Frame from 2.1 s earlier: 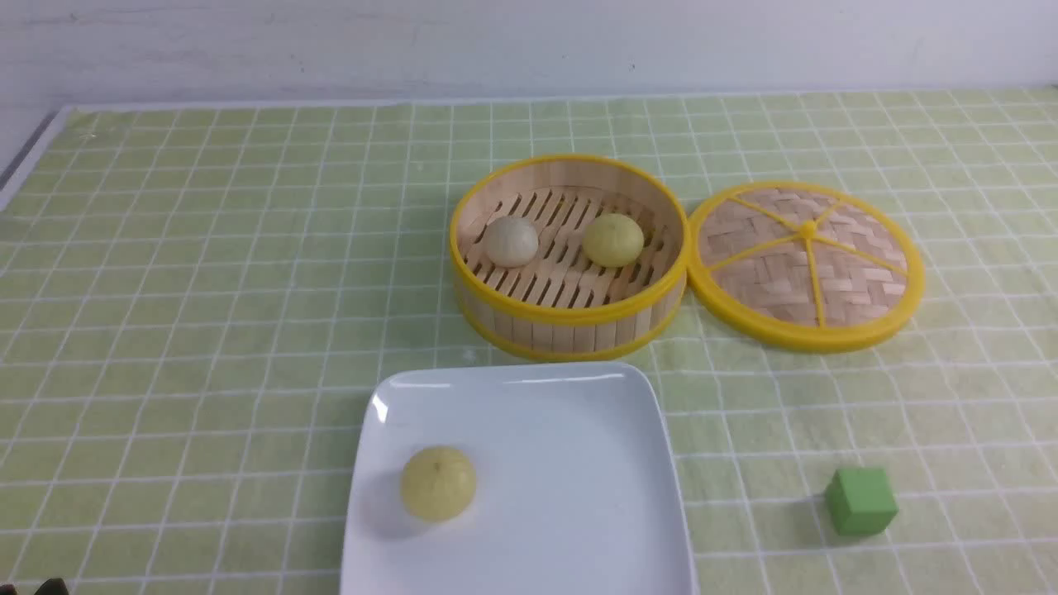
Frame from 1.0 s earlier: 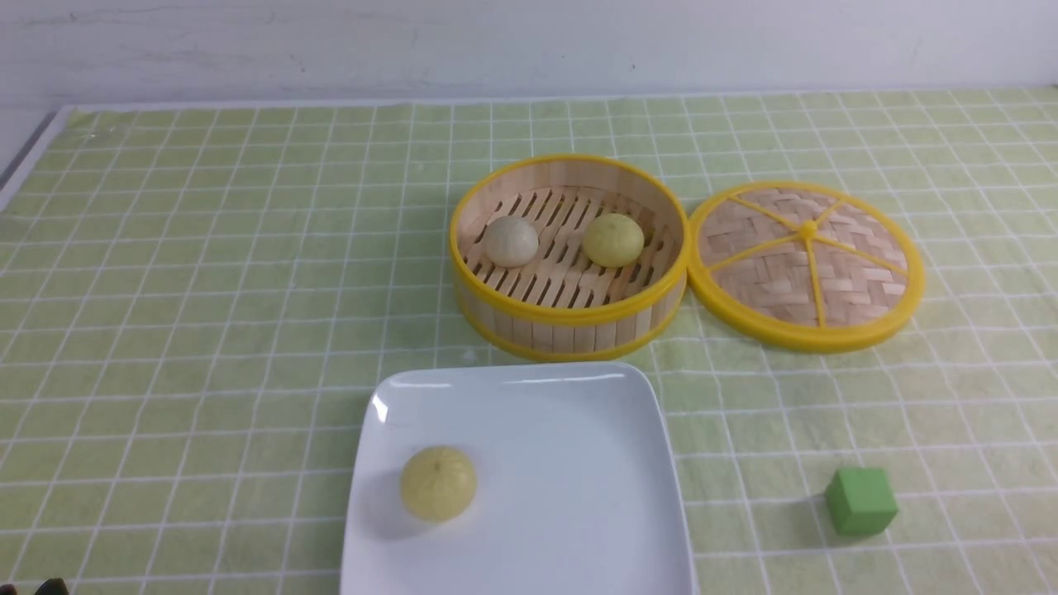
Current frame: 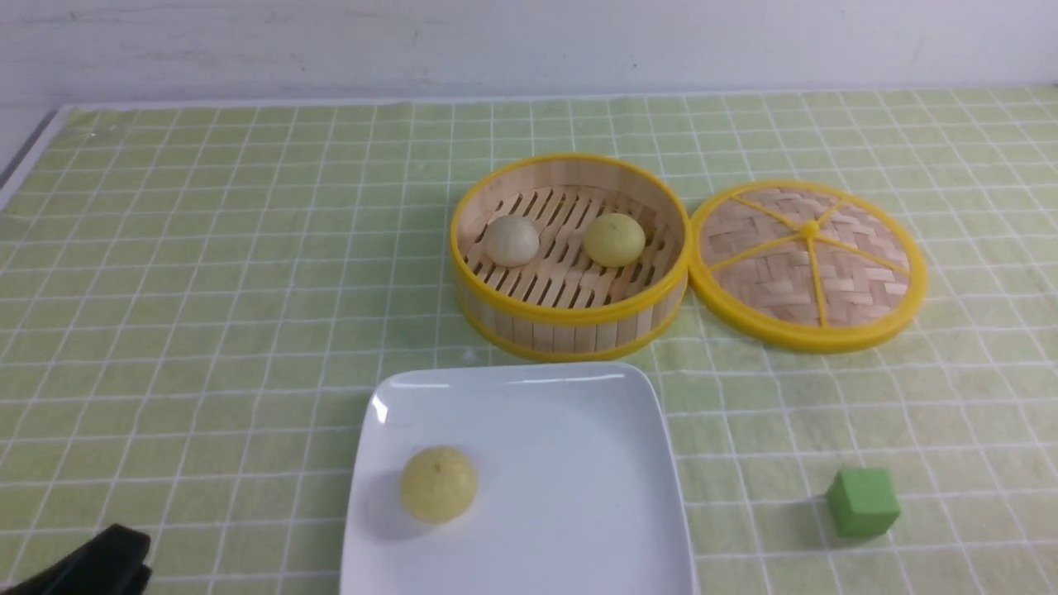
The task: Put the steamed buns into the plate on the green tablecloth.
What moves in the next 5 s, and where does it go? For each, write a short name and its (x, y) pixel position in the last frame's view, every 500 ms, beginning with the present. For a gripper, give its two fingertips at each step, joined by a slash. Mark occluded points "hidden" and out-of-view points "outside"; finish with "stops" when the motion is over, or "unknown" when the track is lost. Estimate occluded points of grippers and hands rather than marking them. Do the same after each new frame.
yellow steamed bun: (613, 240) (613, 240) (613, 240) (613, 240) (615, 243) (614, 340) (612, 436) (612, 495) stops
robot's left gripper: (130, 572)/(127, 543) outside outside outside outside/(160, 593) (141, 576)/(159, 570) (132, 565)/(154, 558) (200, 550)/(200, 550) (393, 301)/(401, 299) (482, 220)/(524, 213) (515, 241)/(520, 241)
robot's right gripper: outside outside (775, 435)/(785, 435) (634, 256)/(675, 249) (599, 246)/(627, 241) (660, 263)/(663, 262) (588, 473)/(626, 456) (879, 345)/(879, 345) (1013, 566)/(1013, 566) (985, 545)/(985, 545) (978, 543)/(980, 542)

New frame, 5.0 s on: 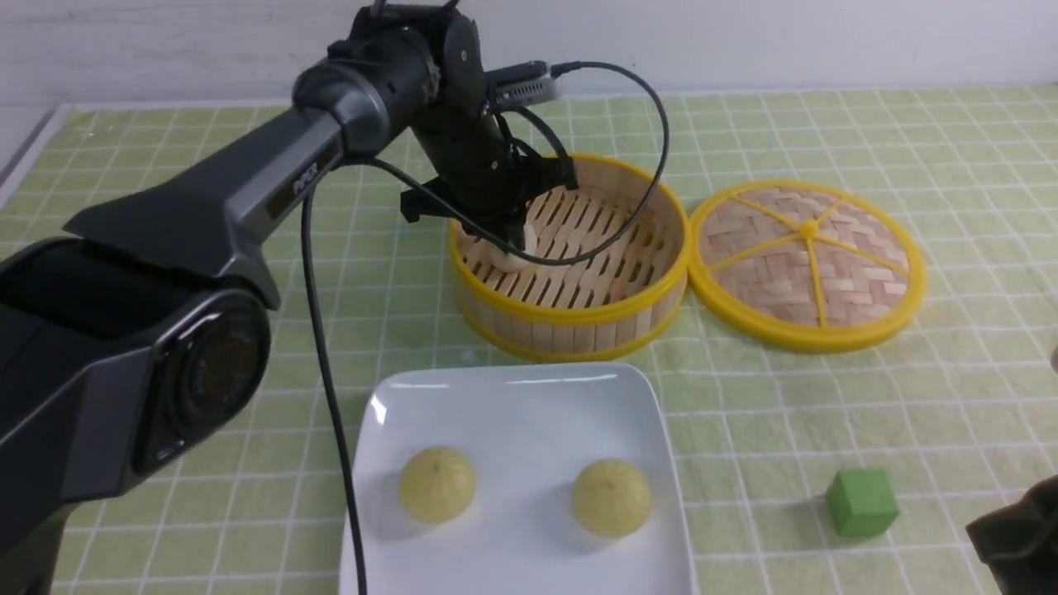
white steamed bun: (509, 241) (486, 193) (495, 356) (501, 452) stops
robot's left gripper: (515, 241)/(520, 241) (477, 189)/(481, 189) (497, 405)/(523, 408) (480, 417)/(534, 422) (485, 418)/(529, 422) (491, 418)/(522, 421) (474, 425)/(498, 428) (451, 343)/(451, 343) (255, 237)/(256, 237) (19, 430)/(19, 430) (74, 566)/(76, 566)
robot's right gripper: (978, 543)/(980, 542) (974, 546)/(977, 545) (1001, 530)/(1005, 528) outside outside outside outside outside outside stops

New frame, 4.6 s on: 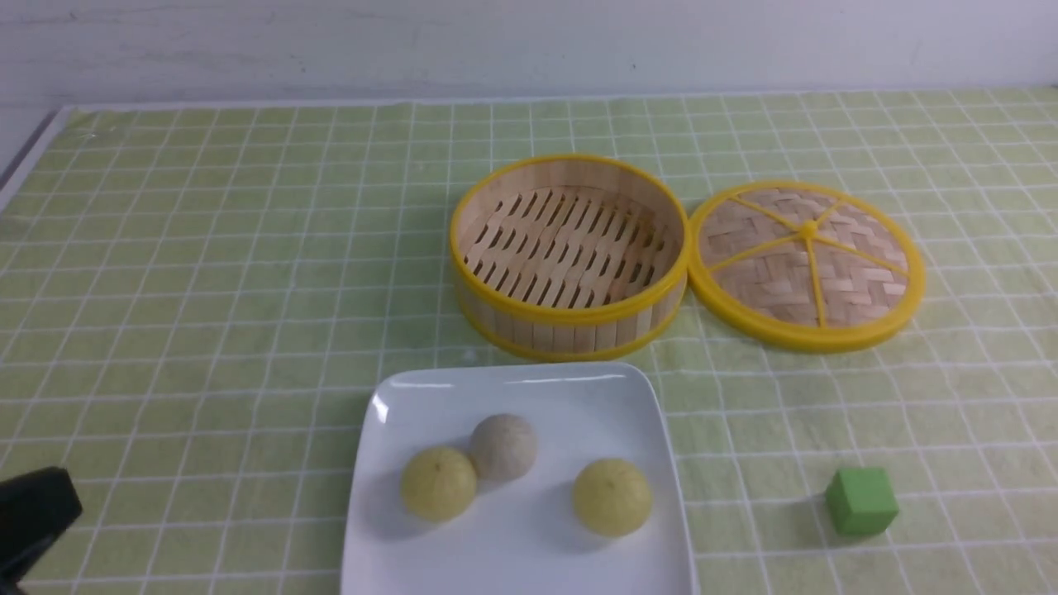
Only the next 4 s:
robot's left gripper: (44, 478)/(44, 478) (62, 546)/(64, 546) (108, 510)/(113, 511) (29, 570)/(36, 570) outside stops

